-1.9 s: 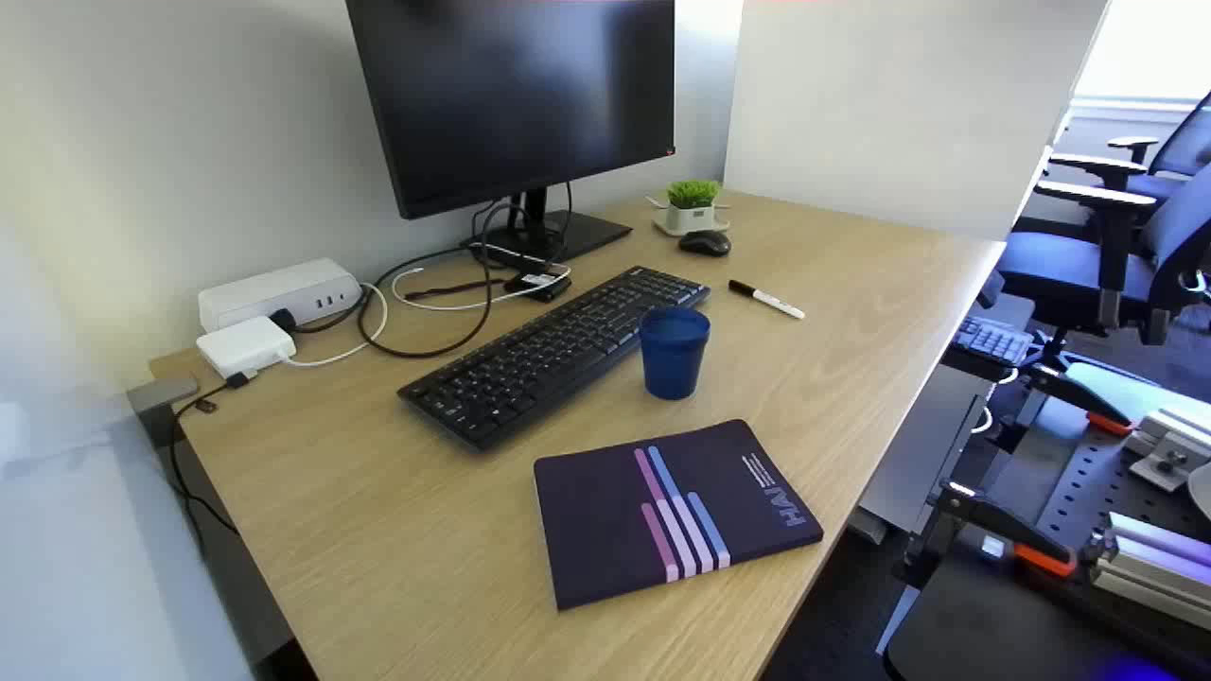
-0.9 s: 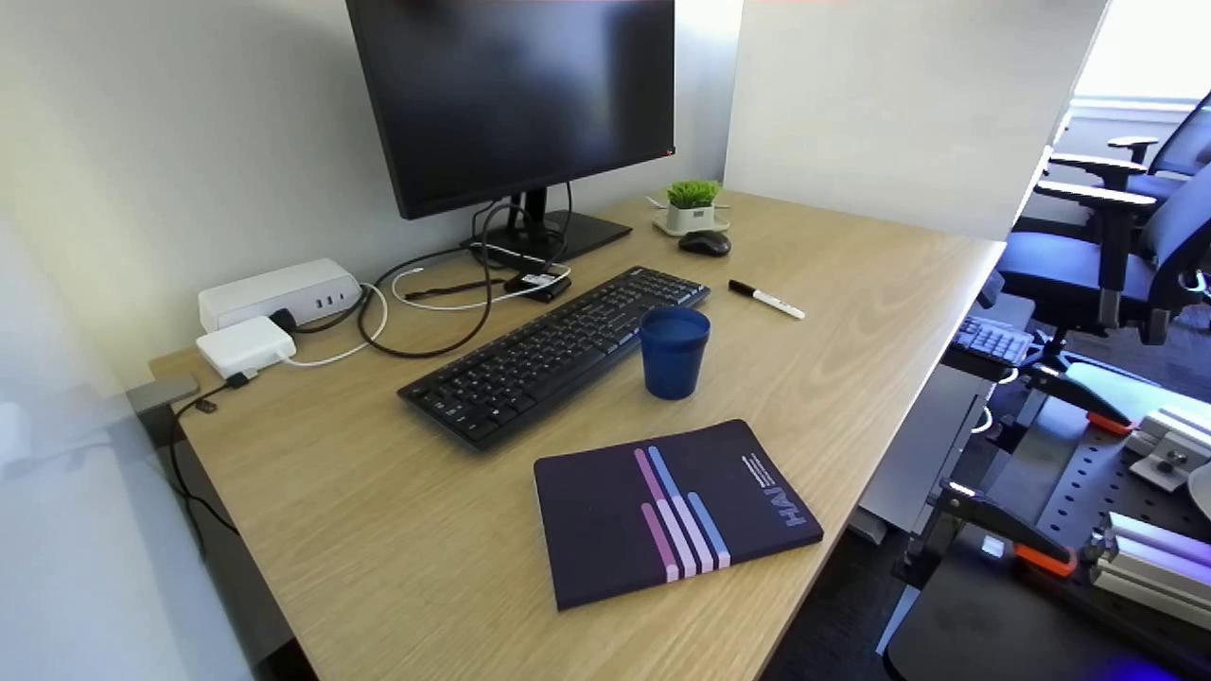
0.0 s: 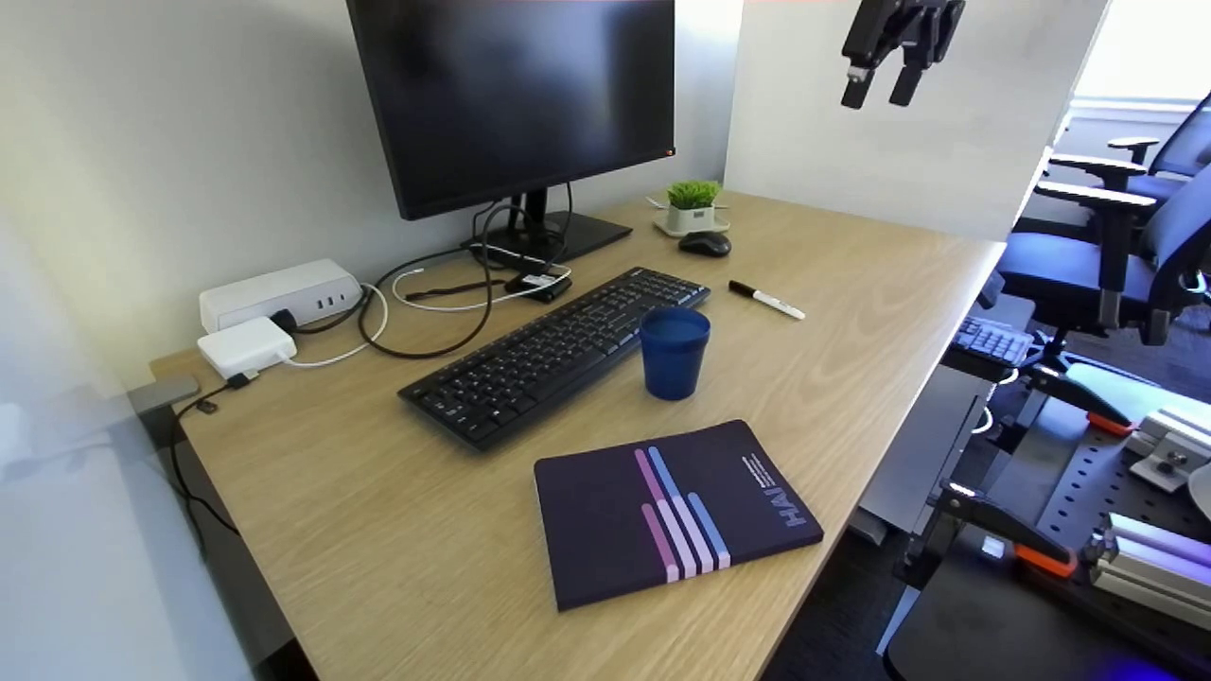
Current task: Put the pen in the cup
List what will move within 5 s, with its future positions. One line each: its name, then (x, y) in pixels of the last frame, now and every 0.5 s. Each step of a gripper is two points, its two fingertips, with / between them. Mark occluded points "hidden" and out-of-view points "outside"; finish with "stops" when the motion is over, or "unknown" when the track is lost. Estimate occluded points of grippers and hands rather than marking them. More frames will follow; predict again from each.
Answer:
white pen with black cap: (766, 299) (766, 299) (766, 299) (766, 299) (766, 299) (766, 299) (766, 299) (766, 299) (767, 298) (770, 294) (777, 274)
gripper: (895, 100)/(852, 103) (852, 172)/(811, 184) (831, 208)/(790, 221) (841, 237)/(801, 249) (829, 259)/(789, 270) (823, 283)/(785, 296) (816, 293)/(780, 308) (812, 294)/(776, 309) (801, 301)/(781, 311) (790, 303)/(786, 306) (799, 288)/(794, 290)

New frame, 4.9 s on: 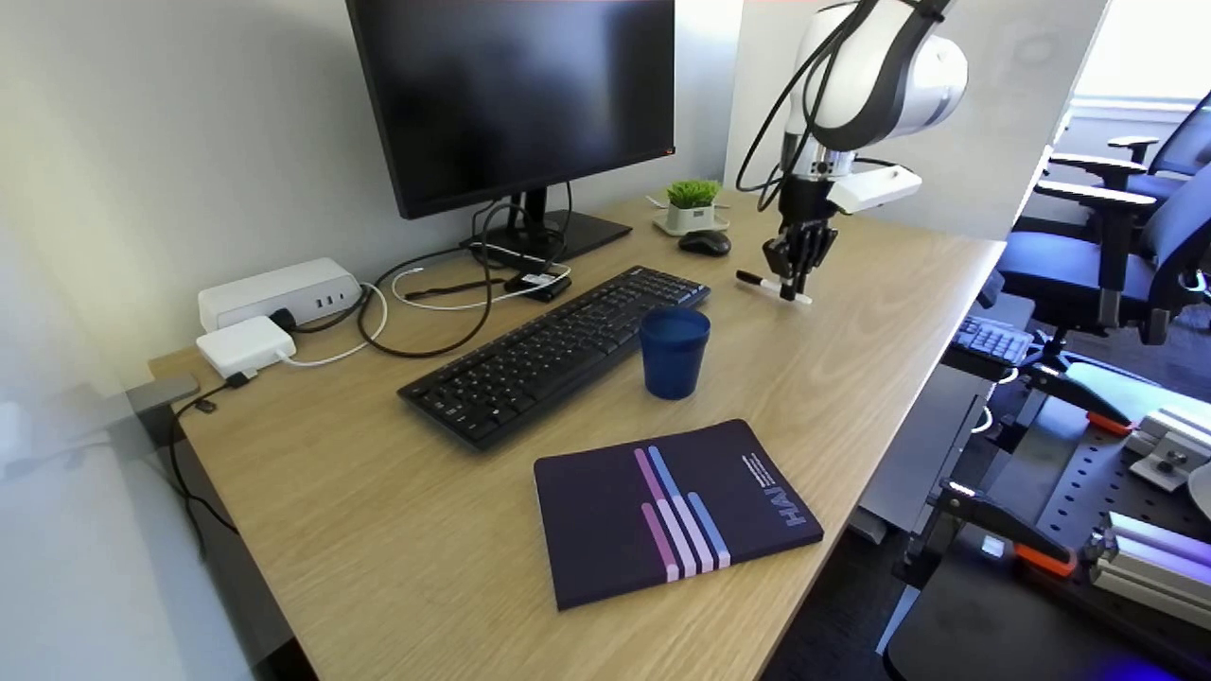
white pen with black cap: (774, 288) (785, 238) (795, 188) (770, 149) (739, 111) (719, 87) (719, 91) (719, 97) (717, 116) (716, 135) (718, 165)
gripper: (794, 295)/(788, 297) (814, 250)/(808, 252) (817, 188)/(809, 188) (794, 131)/(784, 129) (748, 84)/(736, 80) (733, 87)/(721, 82) (733, 88)/(721, 84) (733, 88)/(721, 84) (731, 100)/(719, 95) (729, 109)/(715, 103) (740, 159)/(726, 154)

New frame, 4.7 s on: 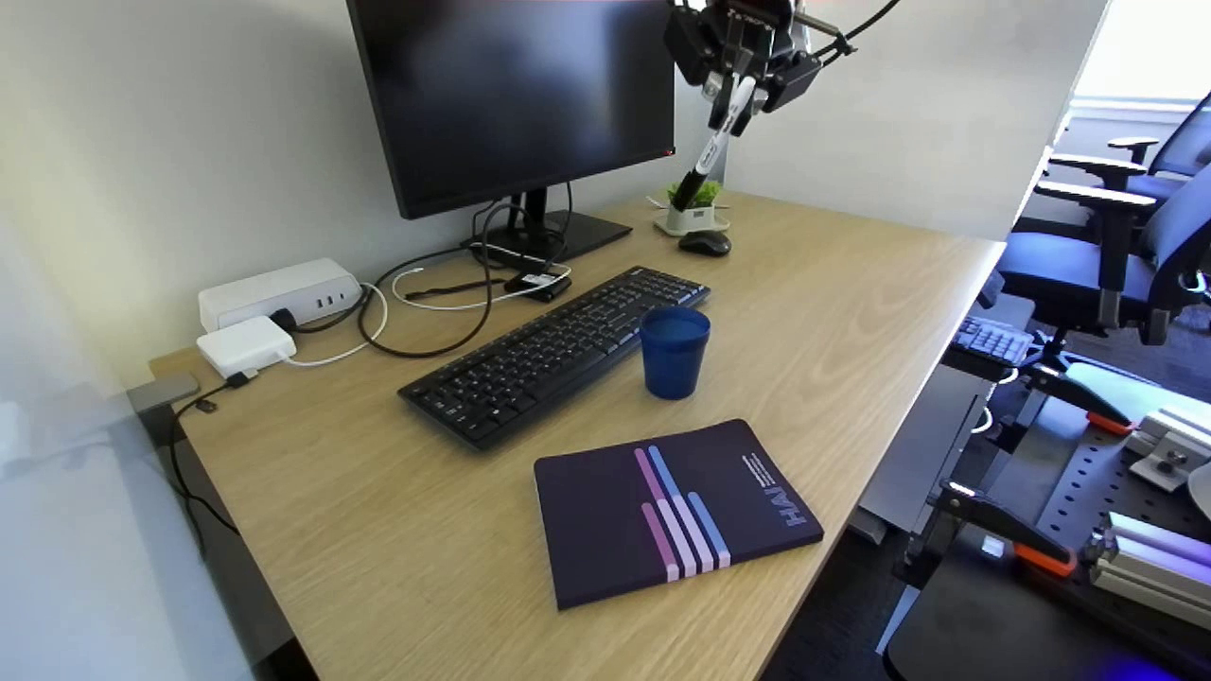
white pen with black cap: (715, 144) (721, 183) (726, 223) (726, 252) (723, 275) (717, 291) (707, 307) (700, 324) (693, 334) (681, 346) (681, 346)
gripper: (733, 127)/(719, 122) (743, 179)/(729, 174) (746, 213)/(732, 209) (748, 234)/(734, 230) (744, 260)/(730, 256) (733, 283)/(721, 279) (724, 295)/(712, 291) (723, 314)/(711, 310) (724, 316)/(707, 311) (746, 318)/(683, 298) (752, 268)/(674, 243)

